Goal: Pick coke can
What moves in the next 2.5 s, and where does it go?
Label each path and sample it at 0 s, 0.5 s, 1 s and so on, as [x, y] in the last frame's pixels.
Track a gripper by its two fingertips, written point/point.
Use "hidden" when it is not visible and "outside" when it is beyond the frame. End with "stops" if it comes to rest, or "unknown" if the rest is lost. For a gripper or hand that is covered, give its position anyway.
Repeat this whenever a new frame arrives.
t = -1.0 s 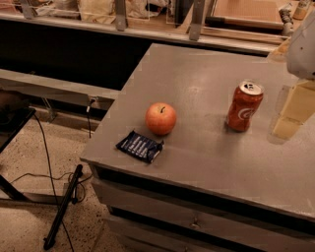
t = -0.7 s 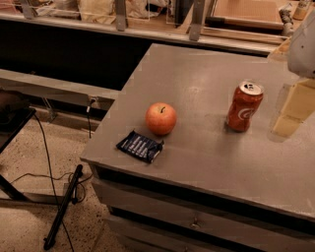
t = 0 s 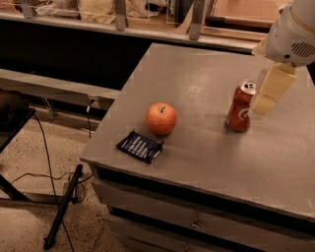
red coke can: [245, 106] [245, 106] [245, 106] [245, 105] [245, 100] [246, 95]
robot gripper: [256, 116]/[254, 54] [245, 114]/[249, 58] [243, 109]/[246, 67] [241, 102]/[243, 74] [242, 95]/[243, 71] [242, 89]/[244, 67]

